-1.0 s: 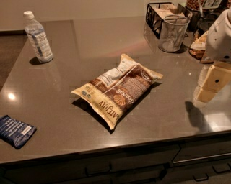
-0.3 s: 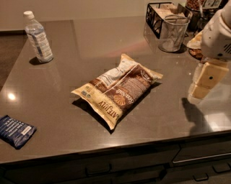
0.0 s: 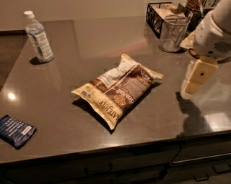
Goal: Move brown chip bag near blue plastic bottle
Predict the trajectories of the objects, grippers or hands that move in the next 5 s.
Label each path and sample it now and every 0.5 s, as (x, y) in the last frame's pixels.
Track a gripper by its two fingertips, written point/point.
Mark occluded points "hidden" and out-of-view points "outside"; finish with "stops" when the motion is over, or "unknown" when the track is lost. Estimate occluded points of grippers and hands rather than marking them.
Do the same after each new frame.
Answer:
brown chip bag: (118, 89) (118, 89) (118, 89) (118, 89) (118, 89) (117, 87) (115, 85) (108, 74) (95, 63) (77, 57) (64, 54)
robot gripper: (185, 97)/(181, 45) (169, 89)/(166, 46) (157, 85)/(156, 47) (142, 87)/(145, 53) (129, 90)/(133, 57) (124, 86)/(127, 66) (120, 82)/(121, 74) (111, 69)/(112, 65) (98, 55)/(99, 51) (80, 47)/(81, 44) (65, 44)/(67, 41)

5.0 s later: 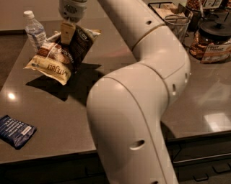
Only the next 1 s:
robot gripper: (65, 44)/(67, 41) (61, 45)/(62, 42) (60, 45)/(62, 42)

